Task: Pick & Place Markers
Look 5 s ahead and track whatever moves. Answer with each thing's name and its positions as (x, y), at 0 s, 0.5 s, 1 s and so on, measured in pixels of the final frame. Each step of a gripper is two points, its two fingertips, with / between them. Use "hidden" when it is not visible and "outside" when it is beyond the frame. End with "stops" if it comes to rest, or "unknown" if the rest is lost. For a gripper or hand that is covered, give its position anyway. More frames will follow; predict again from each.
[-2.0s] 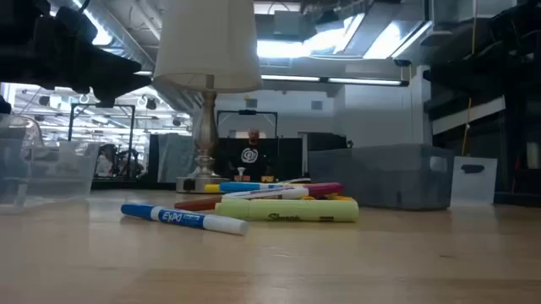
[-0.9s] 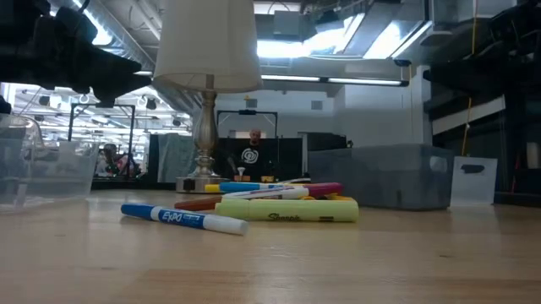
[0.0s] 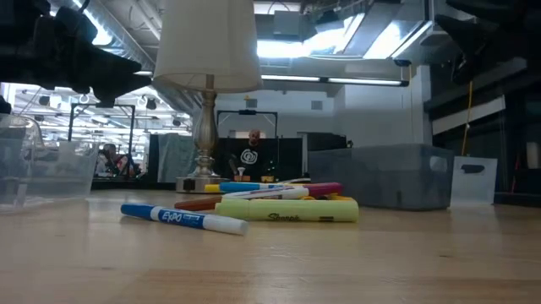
yellow Sharpie highlighter: (287, 210) (287, 210) (287, 210) (287, 210) (287, 210) (287, 210) (287, 210) (290, 210) (297, 211) (299, 211) (304, 208)
robot's right gripper: (443, 5)/(434, 21) outside/(402, 1) outside outside (296, 25)/(288, 41) (290, 33)/(281, 48) (276, 132)/(270, 135) (279, 186)/(276, 183) (282, 197)/(278, 193) (286, 232)/(284, 226) (285, 224)/(284, 222)

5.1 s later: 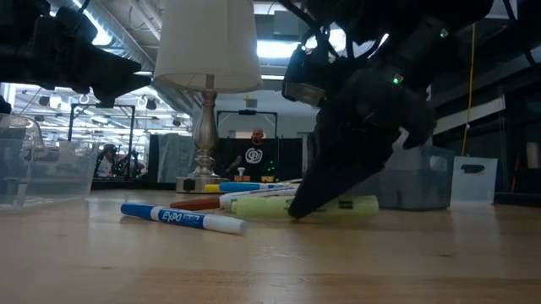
yellow Sharpie highlighter: (305, 207) (286, 96) (273, 30) (277, 55) (311, 65) (345, 76) (377, 89) (407, 103) (427, 119) (452, 142) hidden
robot's right gripper: (288, 213)/(287, 212) (269, 93)/(269, 98) (250, 22)/(252, 30) (261, 60)/(266, 63) (286, 72)/(291, 74) (329, 63)/(334, 64) (375, 97)/(380, 96) (399, 109)/(404, 108) (415, 127)/(420, 125) (433, 148)/(438, 146) (442, 160)/(448, 157)

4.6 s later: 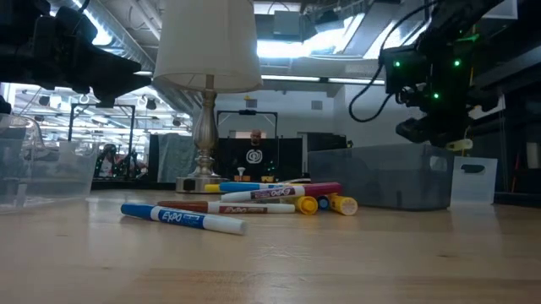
robot's right gripper: (437, 151)/(442, 149) (442, 160)/(449, 157) (443, 161)/(452, 157) (428, 151)/(436, 147) (399, 132)/(408, 129) (360, 114)/(367, 114) (324, 84)/(330, 88) (282, 71)/(288, 80) (244, 79)/(248, 89) (223, 71)/(227, 85) (183, 135)/(195, 143)

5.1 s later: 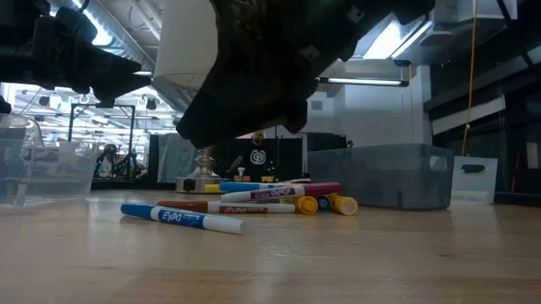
blue Expo marker: (183, 218) (183, 218) (183, 218) (183, 215) (187, 215) (200, 214) (208, 214) (200, 216) (198, 217) (208, 215) (207, 215)
robot's right gripper: (178, 132)/(191, 141) (170, 178)/(185, 182) (171, 195)/(185, 198) (190, 219)/(198, 220) (196, 223)/(201, 224) (183, 164)/(183, 164) (209, 157)/(213, 159) (176, 152)/(194, 158) (150, 182)/(170, 181) (170, 215)/(184, 208) (178, 236)/(192, 231)

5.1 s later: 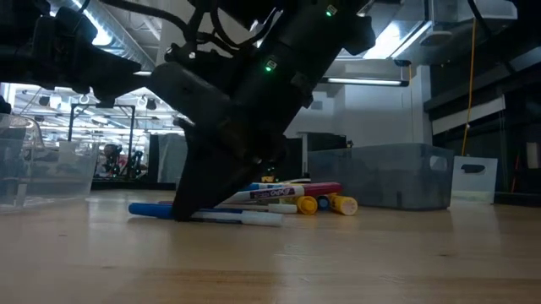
blue Expo marker: (206, 215) (214, 165) (221, 116) (228, 67) (254, 71) (279, 75) (303, 81) (326, 89) (394, 81) (407, 101) (393, 109)
robot's right gripper: (185, 240)/(195, 237) (193, 241)/(197, 241) (204, 136)/(208, 137) (213, 68)/(216, 70) (261, 75)/(263, 75) (282, 77)/(283, 76) (281, 81)/(282, 80) (318, 93)/(320, 92) (377, 87)/(379, 85) (390, 104)/(392, 103) (378, 113)/(379, 112)

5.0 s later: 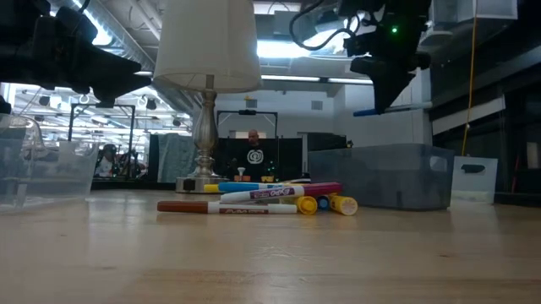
blue Expo marker: (393, 109) (381, 111) (376, 135) (389, 181) (387, 184) (385, 187) (390, 196) stops
robot's right gripper: (378, 113)/(379, 112) (368, 115)/(370, 114) (363, 138)/(365, 137) (376, 177)/(379, 177) (370, 176)/(372, 176) (368, 176)/(372, 175) (366, 176)/(373, 175) (352, 158)/(358, 158) (333, 137)/(339, 139) (297, 109)/(303, 116) (275, 70)/(278, 79)

